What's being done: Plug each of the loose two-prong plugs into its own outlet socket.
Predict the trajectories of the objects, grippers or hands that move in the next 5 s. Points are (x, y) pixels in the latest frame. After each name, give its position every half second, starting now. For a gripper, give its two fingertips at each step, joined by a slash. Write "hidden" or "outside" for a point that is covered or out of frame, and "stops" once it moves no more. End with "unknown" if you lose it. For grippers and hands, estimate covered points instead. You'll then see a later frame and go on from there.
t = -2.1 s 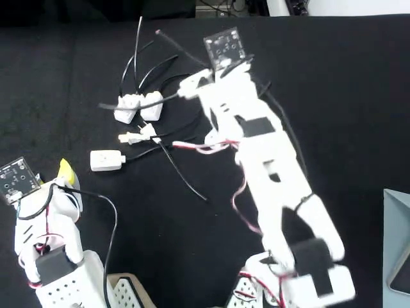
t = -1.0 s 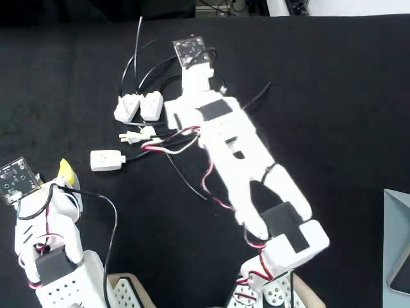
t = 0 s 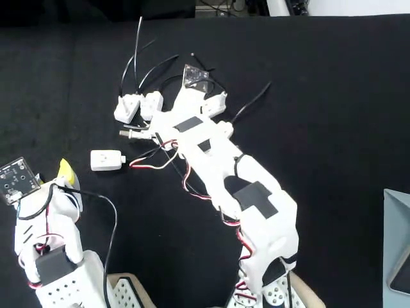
white two-prong plug: (136, 135) (138, 148) (142, 151) (145, 157) (147, 163) (174, 183) (195, 199) (194, 201) (195, 202) (196, 207) (196, 208)
right gripper: (168, 136)/(191, 139) (169, 140)/(188, 142) (170, 142)/(188, 145) (170, 146)/(188, 149) (170, 153)/(186, 155) (177, 170)/(193, 166) (183, 186)/(200, 178) (187, 198)/(205, 186) (186, 200)/(205, 190) (186, 206)/(204, 196) (187, 207)/(203, 198)

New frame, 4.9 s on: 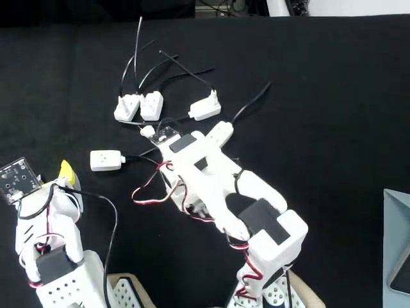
white two-prong plug: (197, 209) (193, 205) (194, 205) (195, 207) (193, 205) (188, 200) (182, 197) (176, 194) stops
white two-prong plug: (149, 133) (146, 131) (147, 132) (147, 132) (145, 130) (143, 127) stops
left gripper: (60, 163)/(64, 160) (60, 163)/(64, 160) (60, 163)/(64, 160) (60, 163)/(64, 160) (60, 163)/(64, 160) (65, 162)/(71, 160) (91, 157)/(104, 161) (118, 152)/(136, 161) (128, 147)/(153, 158) (73, 144)/(103, 142) (72, 150)/(100, 162)
right gripper: (187, 207)/(204, 198) (186, 204)/(200, 198) (188, 203)/(197, 199) (188, 204)/(197, 200) (187, 202)/(195, 198) (183, 198)/(191, 194) (177, 196)/(185, 191) (170, 194)/(178, 188) (166, 192)/(173, 186) (167, 192)/(176, 186) (169, 193)/(177, 187)

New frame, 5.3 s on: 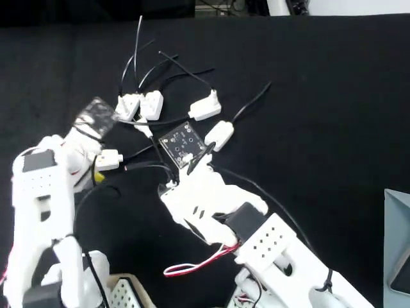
white two-prong plug: (143, 127) (143, 127) (143, 126) (144, 119) (148, 123) (152, 135) (157, 148) stops
white outlet socket with black cord: (104, 160) (104, 160) (101, 154) (103, 147) (109, 155) (116, 173) (122, 190) (124, 194) (124, 194) hidden hidden
white socket with inserted plug: (151, 106) (151, 106) (151, 105) (152, 100) stops
left gripper: (79, 156)/(104, 178) (98, 150)/(115, 173) (96, 145)/(112, 167) (94, 138)/(111, 157) (100, 147)/(118, 165) (108, 163)/(127, 180) (116, 180)/(136, 195) (113, 183)/(136, 197) (73, 180)/(102, 189) (51, 188)/(76, 192) (56, 204)/(67, 206)
right gripper: (170, 194)/(178, 187) (170, 195)/(179, 189) (170, 195)/(179, 189) (170, 195)/(179, 189) (171, 195)/(179, 189) (171, 196)/(179, 189) (172, 196)/(180, 190) (172, 196)/(180, 190) (166, 194)/(175, 187) (149, 194)/(157, 188) (127, 199)/(133, 191)

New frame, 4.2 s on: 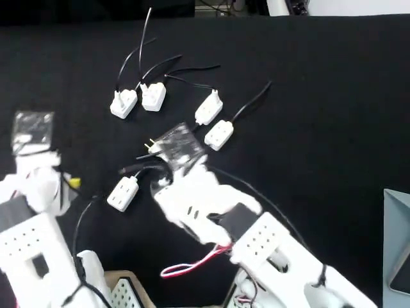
left gripper: (48, 178)/(81, 183) (53, 194)/(72, 197) (57, 210)/(64, 212) (57, 212)/(61, 213) stops
right gripper: (163, 192)/(171, 185) (140, 196)/(147, 189) (118, 201)/(124, 192) (115, 201)/(120, 193) (116, 201)/(121, 192) (116, 199)/(121, 190) (117, 200)/(122, 191) (117, 201)/(122, 192) (118, 201)/(123, 192) (120, 200)/(125, 191) (124, 203)/(128, 194)

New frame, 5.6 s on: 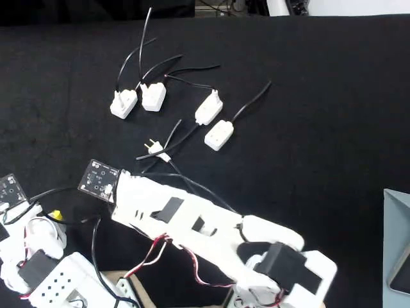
right gripper: (129, 208)/(133, 199) (137, 208)/(141, 199) (143, 208)/(148, 199) (149, 207)/(153, 198) (150, 207)/(154, 198) (145, 209)/(150, 200) (147, 201)/(152, 192) (146, 199)/(152, 190) stops

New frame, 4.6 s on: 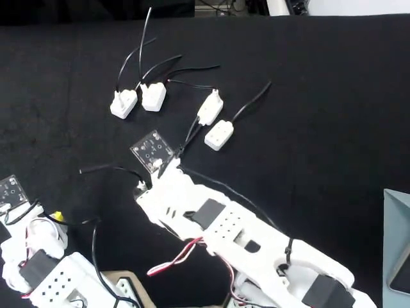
white socket with inserted plug: (210, 108) (210, 108) (210, 108) (210, 108) (210, 108) (210, 108) (210, 108) (210, 108) (211, 107) (214, 101) (216, 97)
white two-prong plug: (147, 193) (147, 193) (148, 194) (149, 196) (151, 199) (152, 201) (156, 204) (151, 203) (145, 193) (136, 165) (131, 149)
right gripper: (143, 196)/(151, 189) (144, 197)/(151, 189) (145, 197)/(152, 190) (146, 199)/(153, 192) (148, 202)/(155, 195) (149, 205)/(156, 197) (154, 208)/(160, 200) (150, 207)/(156, 199) (145, 197)/(150, 189) (134, 169)/(141, 161) (129, 152)/(136, 144)

